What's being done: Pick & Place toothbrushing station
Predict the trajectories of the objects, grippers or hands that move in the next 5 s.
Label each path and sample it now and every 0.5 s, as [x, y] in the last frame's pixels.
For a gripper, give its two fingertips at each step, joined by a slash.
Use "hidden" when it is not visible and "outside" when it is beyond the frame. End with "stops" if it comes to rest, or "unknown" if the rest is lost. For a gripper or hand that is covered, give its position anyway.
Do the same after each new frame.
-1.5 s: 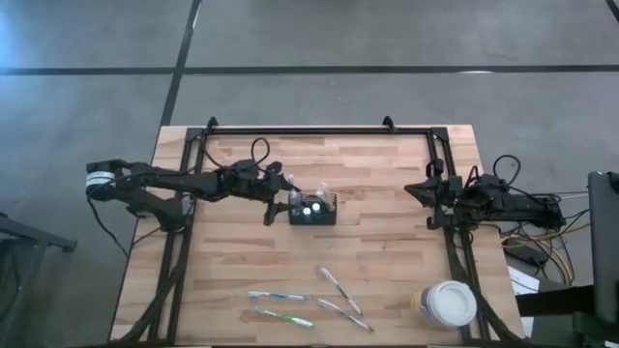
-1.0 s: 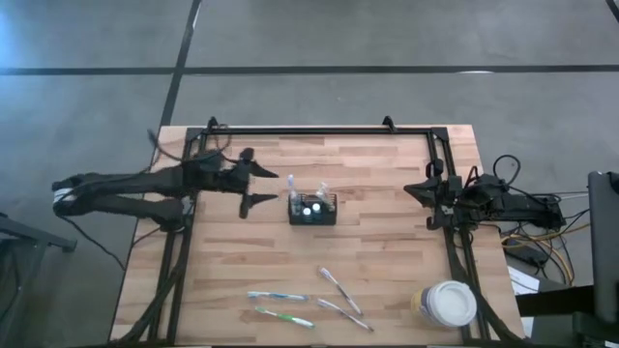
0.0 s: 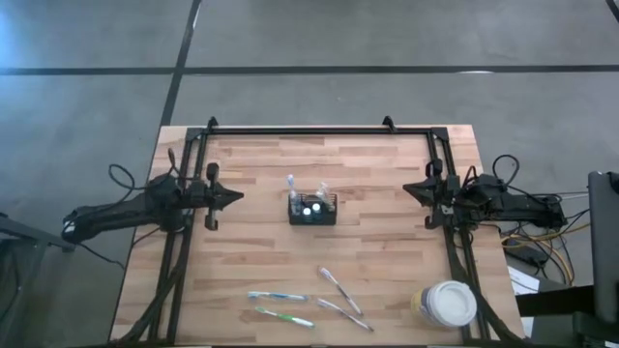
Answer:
robot's right gripper: [403, 187]/[403, 187] [402, 188]/[402, 188] [401, 185]/[401, 185] [391, 177]/[391, 176] [351, 221]/[353, 215] [345, 265]/[351, 254] [336, 287]/[340, 275] [336, 287]/[339, 275] [346, 272]/[347, 263] [344, 268]/[344, 268] [326, 251]/[326, 250]

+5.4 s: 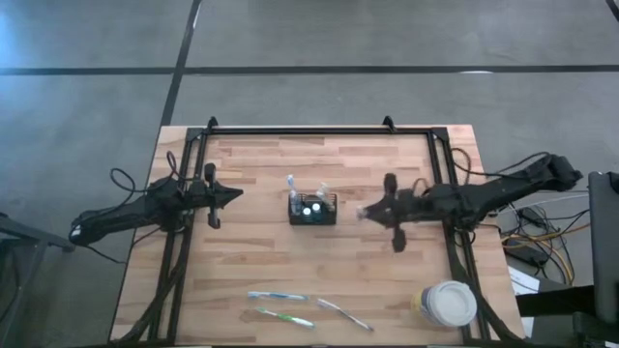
lilac and white toothbrush: [361, 214] [384, 205] [389, 203] [389, 201] [390, 199] [356, 202] [345, 203] [335, 204] [328, 205] stops
robot's right gripper: [359, 213]/[359, 212] [384, 204]/[384, 203] [390, 198]/[390, 197] [390, 197]/[389, 196] [390, 195]/[390, 194] [356, 199]/[356, 199] [334, 200]/[334, 199] [327, 201]/[327, 200] [324, 203]/[324, 202] stops

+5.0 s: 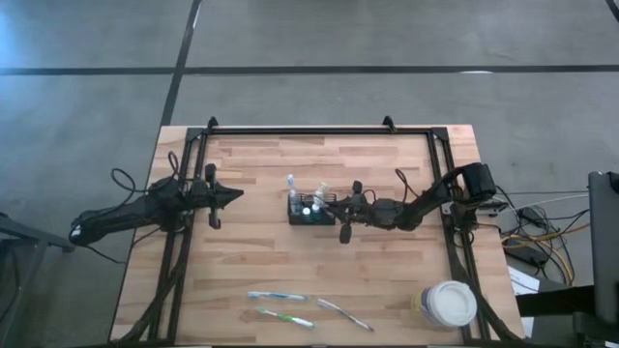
robot's left gripper: [242, 193]/[242, 193] [242, 193]/[242, 193] [242, 193]/[242, 193] [242, 193]/[242, 193] [242, 193]/[242, 193] [243, 195]/[243, 195] [250, 194]/[250, 194] [272, 239]/[270, 249] [260, 278]/[255, 293] [271, 295]/[269, 309] [271, 297]/[268, 311]
robot's right gripper: [322, 206]/[323, 205] [322, 210]/[324, 202] [327, 210]/[330, 200] [371, 204]/[372, 199] [396, 197]/[396, 197] [400, 198]/[400, 198] stops

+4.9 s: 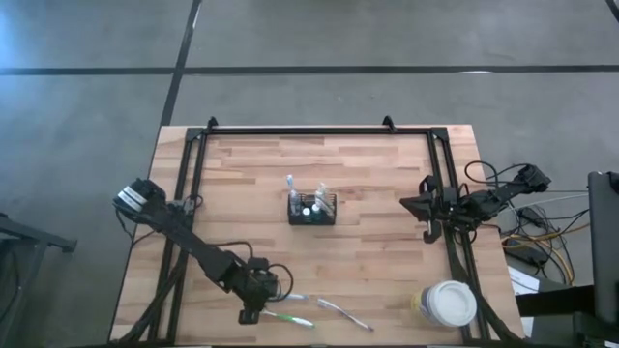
blue and white toothbrush: [278, 296] [272, 294] [273, 295] [271, 293] hidden [293, 224] [299, 213] [302, 204] [309, 206] stops
robot's left gripper: [272, 298]/[269, 312] [270, 290]/[267, 304] [265, 290]/[262, 304] [263, 291]/[262, 295] [261, 270]/[261, 270] [283, 216]/[283, 216] [287, 199]/[287, 199] [291, 195]/[291, 195] [300, 196]/[300, 196] stops
robot's right gripper: [400, 201]/[400, 201] [399, 202]/[399, 202] [398, 204]/[398, 203] [398, 204]/[398, 203] [400, 203]/[400, 202] [377, 200]/[377, 198] [333, 207]/[337, 188] [317, 214]/[321, 194] [318, 217]/[320, 201] [321, 211]/[322, 207] [326, 205]/[326, 204]

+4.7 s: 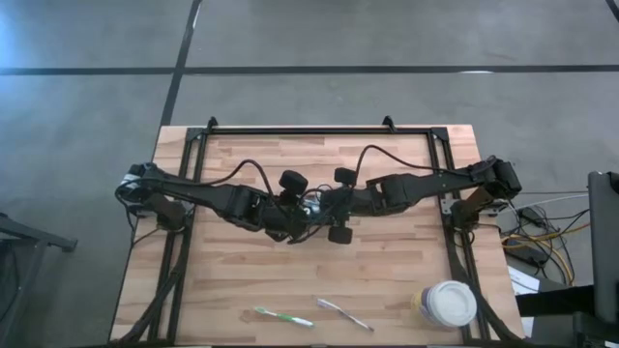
blue and white toothbrush: [312, 205] [313, 202] [313, 200] [313, 197] [307, 196] [299, 195] [284, 196] [249, 189] [245, 199] [243, 202] [239, 201]
robot's left gripper: [303, 198]/[303, 198] [294, 189]/[292, 198] [272, 186]/[272, 203] [280, 178]/[280, 196] [297, 182]/[296, 202] [296, 189]/[296, 192] [283, 187]/[283, 189] [243, 182]/[243, 183] [246, 194]/[246, 196] [245, 199]/[245, 200] [242, 201]/[242, 202]
robot's right gripper: [322, 208]/[322, 207] [332, 201]/[332, 200] [333, 205]/[333, 204] [319, 198]/[319, 197] [304, 195]/[303, 195] [303, 195]/[303, 194] [313, 197]/[313, 188] [361, 190]/[360, 185] [394, 192]/[394, 191] [401, 190]/[401, 189] [400, 190]/[400, 190]

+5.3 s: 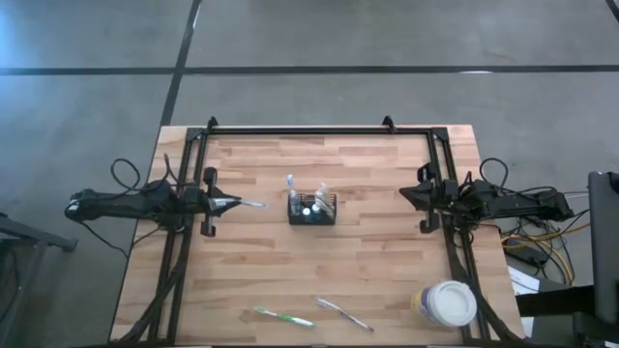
blue and white toothbrush: [238, 202] [238, 197] [261, 201] [284, 205] [291, 205] [294, 202] [293, 202] [293, 201] stops
robot's left gripper: [241, 200]/[241, 202] [244, 195]/[244, 197] [279, 205]/[279, 207] [294, 201]/[294, 202] [299, 202]/[299, 203] [302, 202]/[302, 204] [301, 199]/[301, 207] [298, 191]/[299, 205] [296, 192]/[297, 200] [295, 196]/[295, 197] [293, 200]/[293, 201]

